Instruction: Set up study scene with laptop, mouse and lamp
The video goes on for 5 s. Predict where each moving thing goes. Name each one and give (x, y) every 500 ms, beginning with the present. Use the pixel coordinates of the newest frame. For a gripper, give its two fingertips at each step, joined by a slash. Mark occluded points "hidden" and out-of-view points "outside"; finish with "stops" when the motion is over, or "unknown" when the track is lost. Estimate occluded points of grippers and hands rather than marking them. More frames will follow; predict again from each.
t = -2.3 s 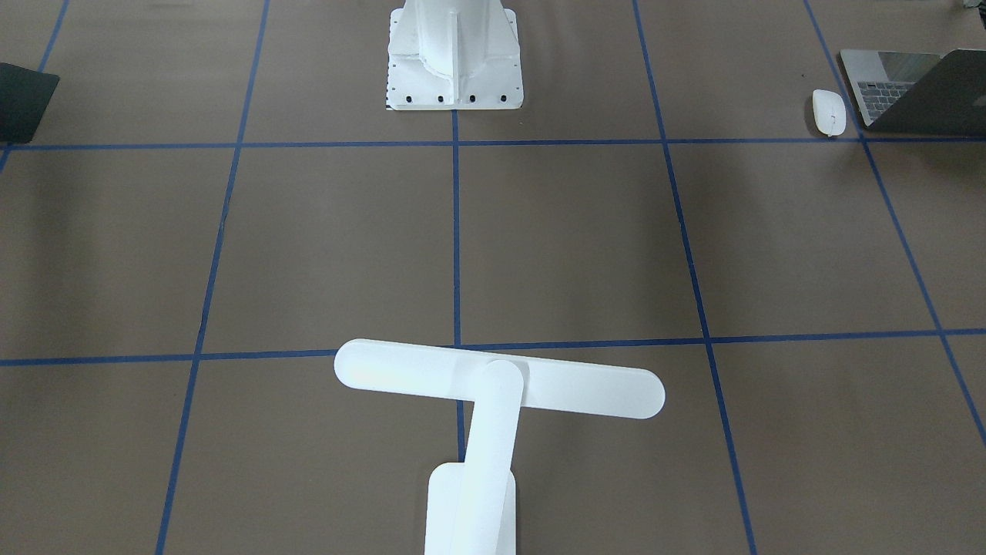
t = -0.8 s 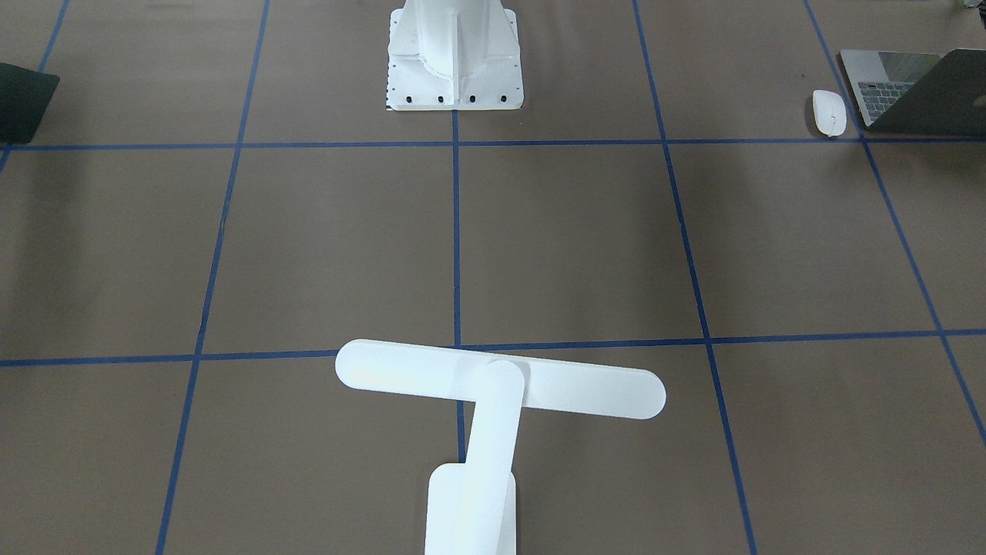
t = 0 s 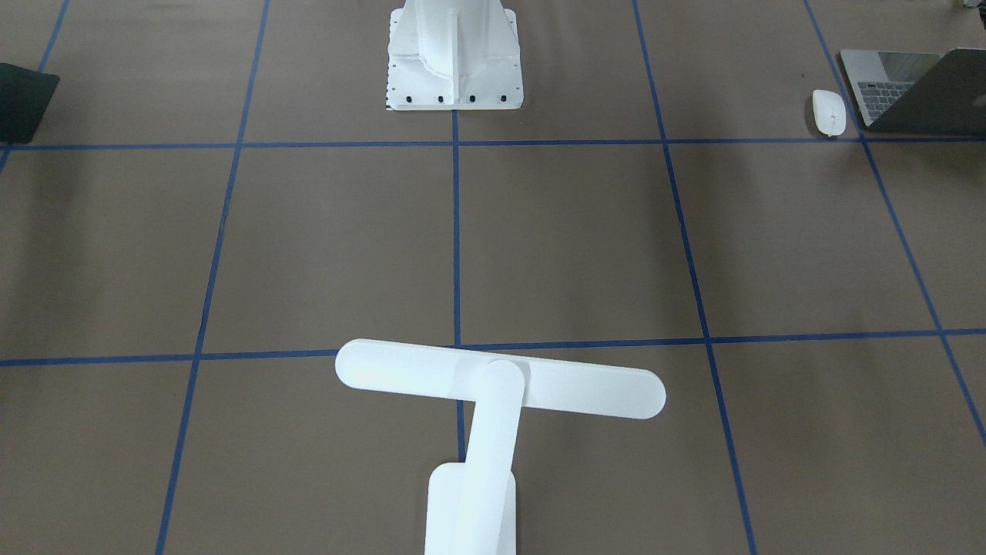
grey laptop: (934, 91) (934, 91) (934, 91) (934, 91) (934, 91) (936, 92) (940, 95) (944, 97) (955, 128) (967, 161) (968, 194)

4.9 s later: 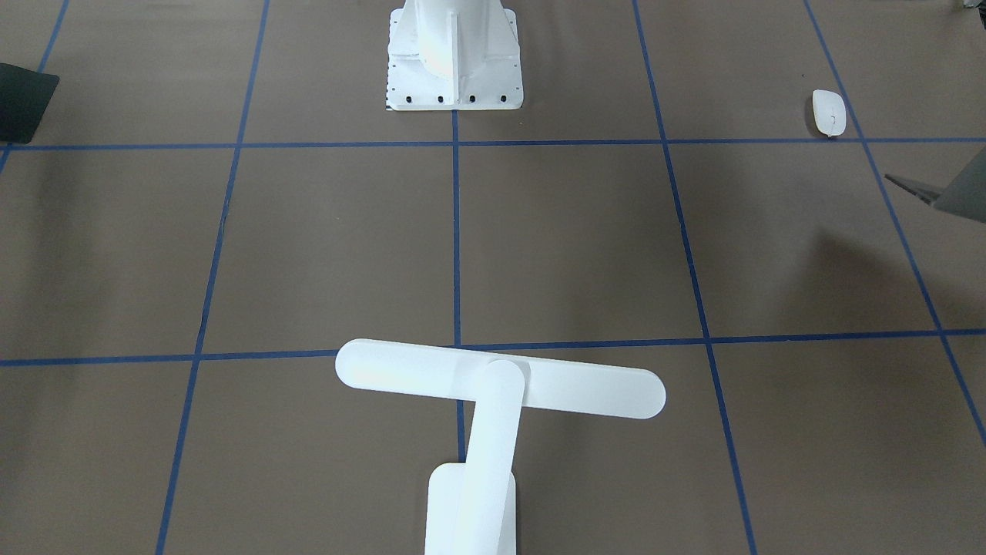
grey laptop: (977, 188) (934, 218) (814, 211) (686, 201) (557, 190) (517, 221) (485, 256) (452, 290) (453, 303) (456, 315) (458, 321)
robot's left gripper: outside outside (897, 191)/(898, 194) (721, 172)/(721, 175) (568, 141)/(568, 144) (504, 181)/(504, 184) (470, 220)/(470, 223) (451, 267)/(451, 270) (451, 310)/(451, 313) (458, 335)/(458, 338) (461, 341)/(461, 344)

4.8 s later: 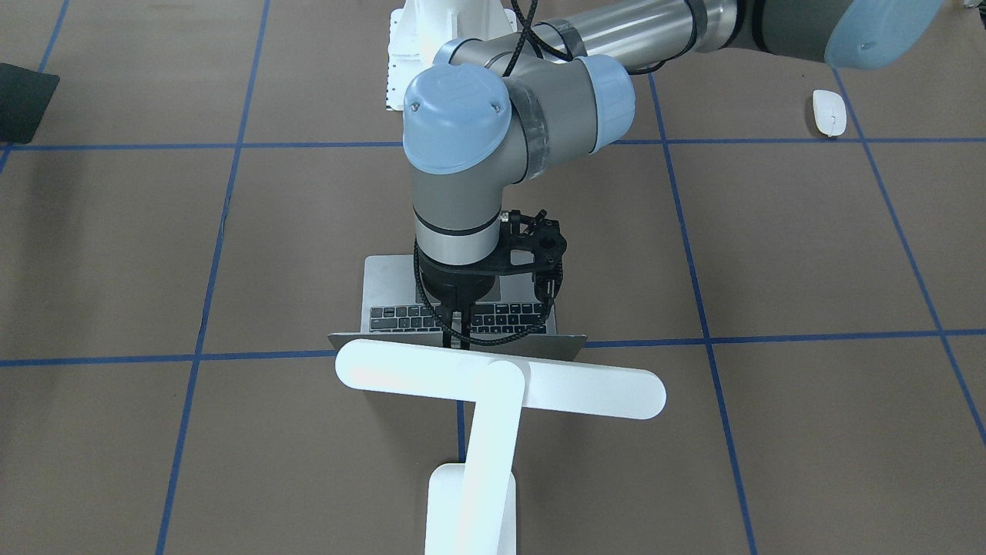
robot's left gripper: (460, 339)/(460, 342) (462, 338)/(461, 350) (467, 306)/(461, 356) (544, 219)/(534, 266) (616, 165)/(584, 198) (639, 165)/(590, 184) stops
robot's right gripper: outside outside outside outside outside outside (1, 132)/outside (20, 121)/outside (16, 114)/outside (17, 109)/outside (22, 124)/outside

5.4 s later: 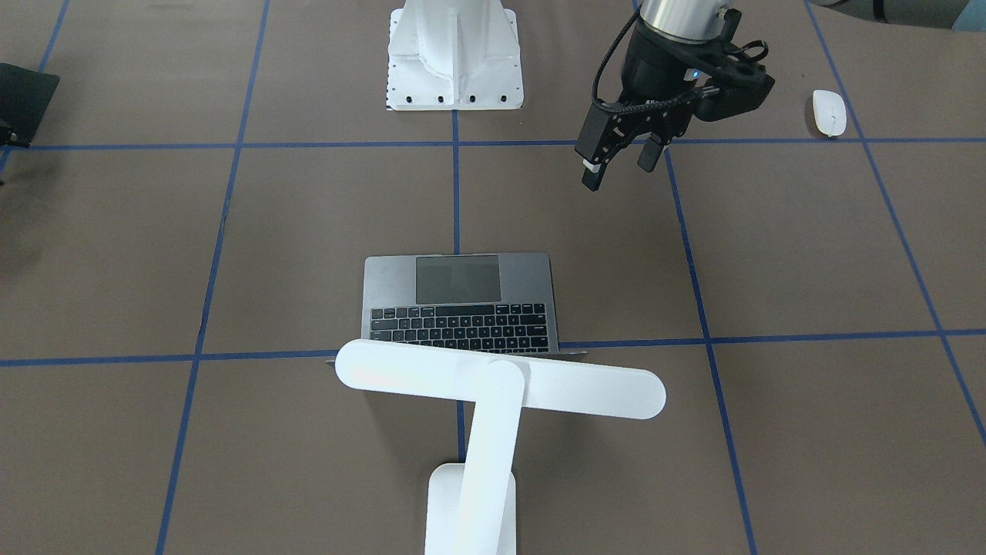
robot's left gripper: (643, 170)/(592, 187) (640, 171)/(589, 188) (639, 173)/(588, 189) (638, 176)/(587, 192) (634, 175)/(583, 190) (629, 171)/(578, 186) (628, 168)/(576, 183) (628, 166)/(575, 179) (627, 162)/(574, 175) stops
robot's right gripper: (21, 141)/outside outside outside outside outside outside outside outside outside (4, 96)/outside (5, 94)/(1, 116)

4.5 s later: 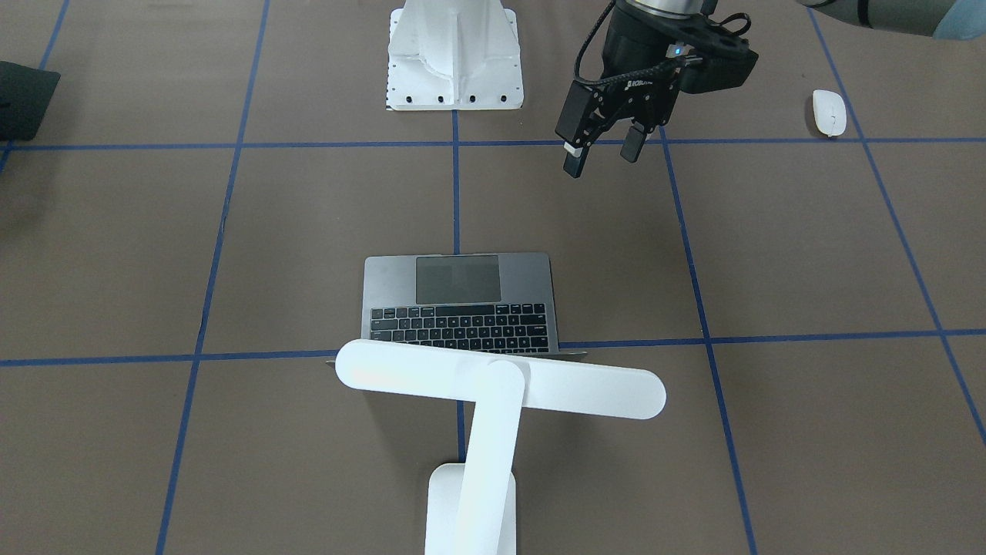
black mouse pad: (17, 99) (18, 97) (18, 96) (19, 97) (21, 99) (22, 105) (26, 151) (34, 194) (56, 224) (99, 242) (157, 251)
robot's right gripper: (4, 96)/outside (5, 94)/(1, 116) (8, 95)/(5, 111) (23, 101)/(20, 116) (24, 107)/(24, 108) (33, 102)/(32, 102) (47, 115)/(47, 116) (30, 161)/(30, 161) (54, 195)/(54, 196) (143, 219)/(143, 220) (214, 242)/(214, 242)

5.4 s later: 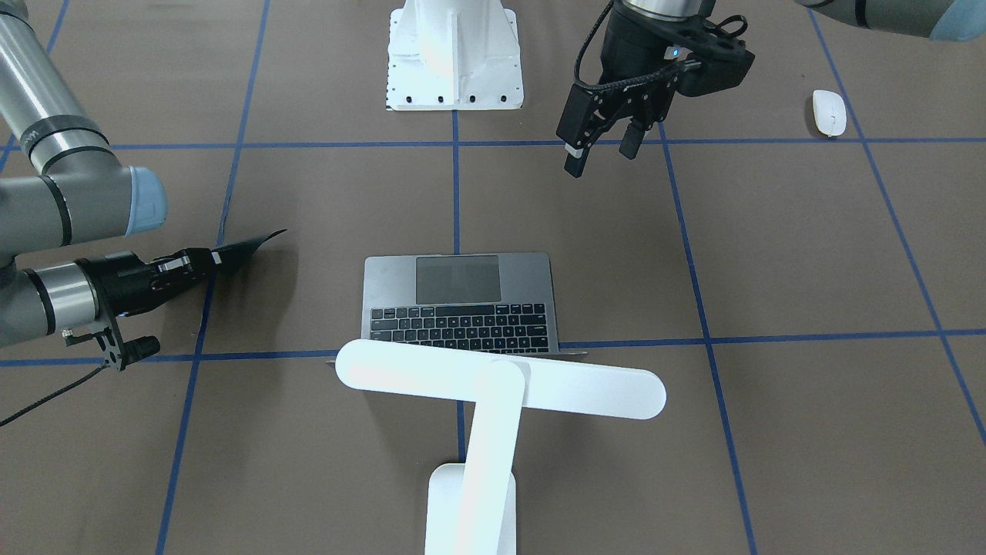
black mouse pad: (208, 259) (235, 276) (259, 293) (262, 315) stops
robot's left gripper: (625, 157)/(574, 173) (625, 157)/(575, 173) (627, 158)/(576, 174) (627, 157)/(576, 173) (628, 159)/(577, 174) (648, 164)/(593, 177) (713, 172)/(652, 180) (779, 152)/(716, 153) (830, 154)/(773, 146) (873, 140)/(822, 131) (898, 115)/(850, 110)
robot's right gripper: (242, 268)/(242, 268) (253, 291)/(253, 292) (281, 303)/(278, 305) (306, 315)/(287, 324) (271, 339)/(251, 348) (160, 323)/(133, 330) (37, 297)/outside outside outside outside outside

